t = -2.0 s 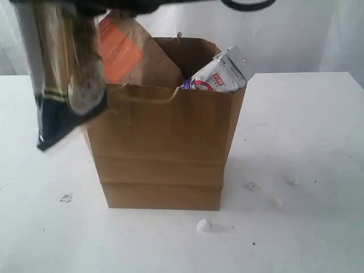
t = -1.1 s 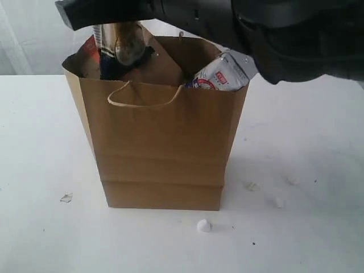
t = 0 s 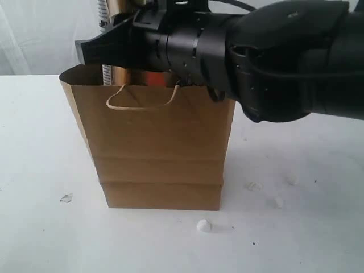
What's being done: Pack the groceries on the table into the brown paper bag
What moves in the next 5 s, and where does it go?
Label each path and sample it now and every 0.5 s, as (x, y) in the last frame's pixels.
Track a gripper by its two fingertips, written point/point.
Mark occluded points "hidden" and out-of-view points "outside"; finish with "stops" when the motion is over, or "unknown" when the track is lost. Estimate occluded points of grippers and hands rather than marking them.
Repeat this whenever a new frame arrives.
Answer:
spaghetti packet with dark ends: (130, 60) (132, 61) (133, 60) (141, 57) (181, 45) (188, 53) (180, 68) (178, 78) (177, 80) (186, 81) (197, 82)
brown pouch with orange label: (151, 94) (151, 94) (150, 95) (149, 96) (149, 96) (148, 99) stops
robot's right gripper: (109, 34)/(135, 30) (116, 38)/(141, 35) (119, 23)/(144, 26) (129, 28)/(153, 26) (147, 21)/(171, 16) (169, 21)/(191, 12) (166, 44)/(186, 35) (162, 60)/(182, 52) (159, 62)/(185, 51) (165, 48)/(198, 36) outside

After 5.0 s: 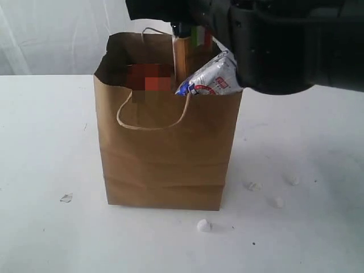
spaghetti packet with dark ends: (197, 82) (200, 82) (204, 82) stops
robot's right gripper: outside outside outside outside (346, 70)/(346, 70) (339, 119)/(339, 119) (324, 148)/(324, 148) (350, 182)/(350, 182) (287, 181)/(306, 175) (286, 179)/(300, 174) (291, 177)/(294, 176)

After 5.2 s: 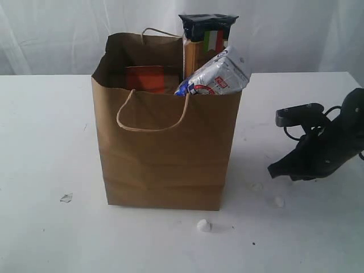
small white lump: (289, 179) (288, 179) hidden hidden (297, 155) hidden hidden (139, 14) hidden hidden hidden
robot's right gripper: (293, 176)/(293, 176) (293, 169)/(297, 168) (284, 179)/(301, 174) (295, 182)/(297, 182) (300, 152)/(302, 151) outside outside (138, 11)/(150, 16) outside outside (352, 19)/(352, 19)

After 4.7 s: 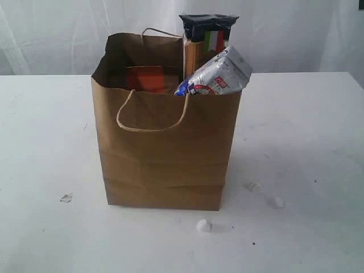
robot's right gripper: outside (353, 34)/(353, 34) (340, 71)/(340, 71) (313, 178)/(313, 178) (274, 183)/(282, 173) (262, 193)/(267, 179) (252, 192)/(258, 180) (254, 164)/(254, 164) (243, 191)/(255, 180) (251, 178)/(251, 178) (245, 182)/(258, 172)

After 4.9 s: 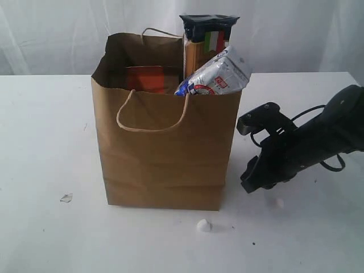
robot's right gripper: (244, 181)/(256, 171) (249, 188)/(255, 183) (245, 164)/(246, 163) outside outside outside (126, 34)/(138, 31) (152, 23)/(170, 20) outside outside (299, 116)/(300, 117)

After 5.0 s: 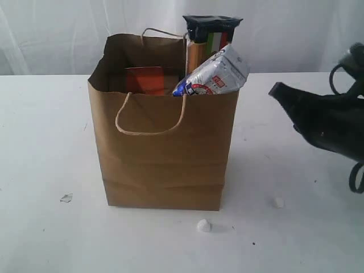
small white lump: (278, 202) (278, 202) hidden (278, 202) (295, 192) (312, 182) (251, 74) (150, 45) hidden hidden hidden
robot's right gripper: (299, 116)/(300, 117) (255, 156)/(255, 156) (290, 220)/(290, 220) (266, 197)/(281, 189) (272, 211)/(281, 206) (306, 191)/(310, 189) (251, 51)/(255, 51) (125, 28)/(128, 28) (142, 51)/(157, 43) (286, 53)/(286, 53) (350, 138)/(350, 138)

